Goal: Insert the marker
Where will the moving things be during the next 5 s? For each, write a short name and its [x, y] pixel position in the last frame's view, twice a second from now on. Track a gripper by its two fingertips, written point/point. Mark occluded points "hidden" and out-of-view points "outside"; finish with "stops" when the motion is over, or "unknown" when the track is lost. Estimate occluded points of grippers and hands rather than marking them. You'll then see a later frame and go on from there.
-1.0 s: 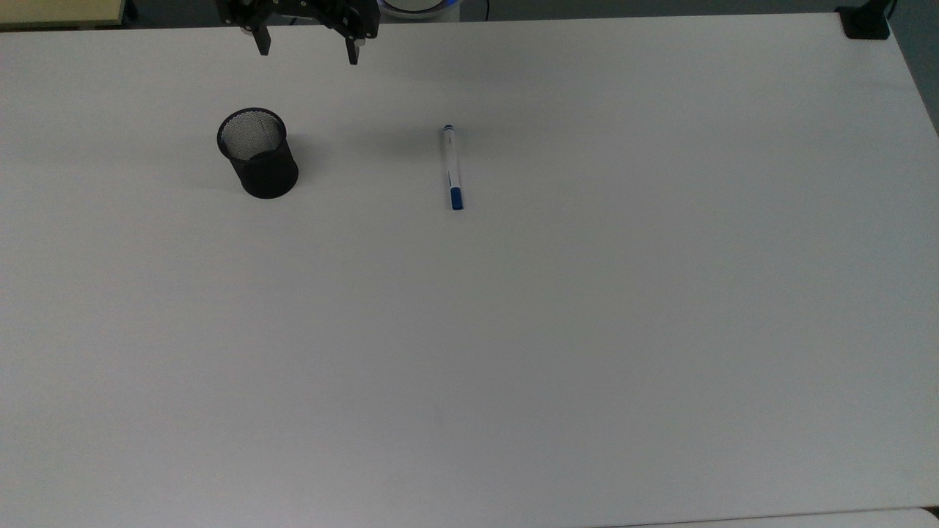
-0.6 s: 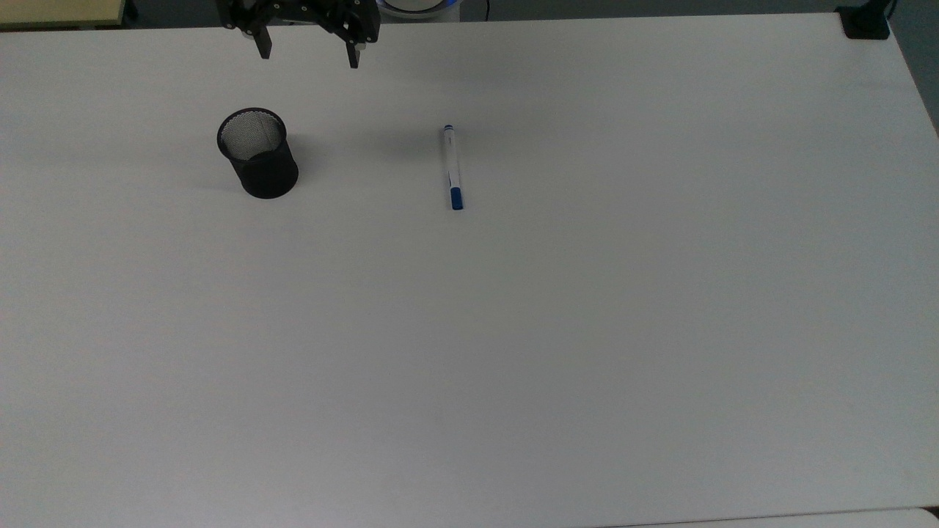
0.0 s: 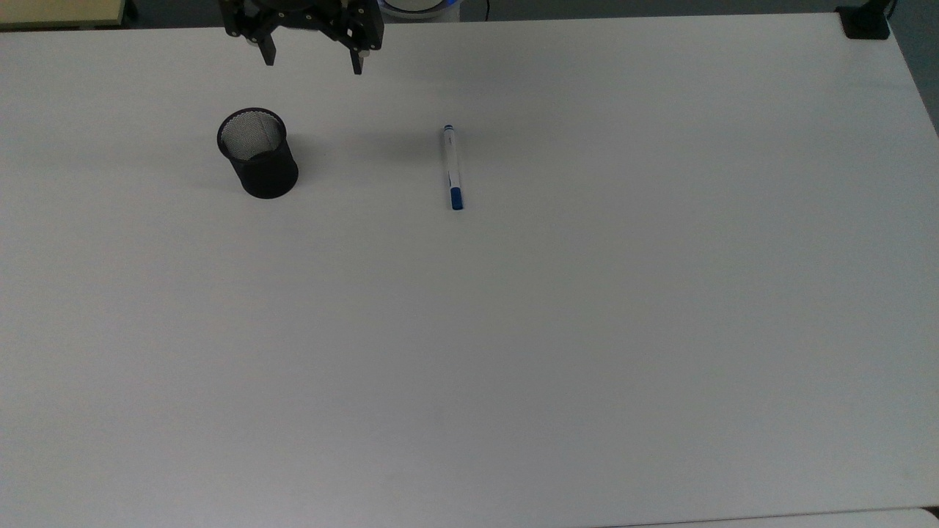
white marker with blue cap: [453, 167] [453, 167] [453, 167] [454, 167] [457, 167] [458, 166] [422, 137] [297, 134] [230, 121] [224, 99] [235, 130]
gripper: [275, 61]/[359, 68] [345, 122]/[421, 121] [419, 158]/[483, 150] [440, 190]/[487, 182] [458, 198]/[476, 195] [461, 199]/[472, 197] [423, 165]/[436, 164] [284, 151]/[299, 151] [219, 145]/[234, 147] [204, 96]/[219, 97] [214, 134]/[228, 135]

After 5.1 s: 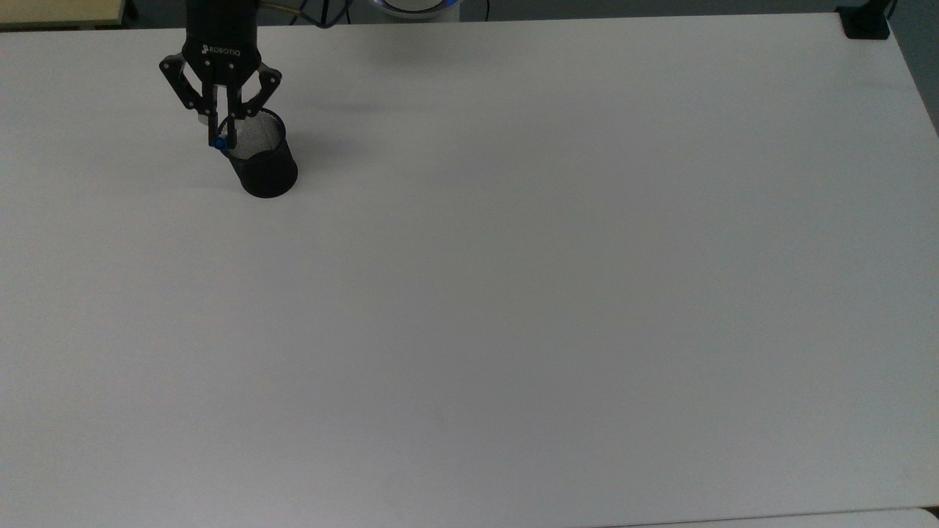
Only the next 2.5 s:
white marker with blue cap: [239, 142] [246, 153] [257, 160] stops
gripper: [214, 147]/[228, 149] [205, 153]/[235, 156] [188, 139]/[261, 148] [206, 68]/[286, 77] [299, 31]/[383, 35] [336, 80]/[418, 82]

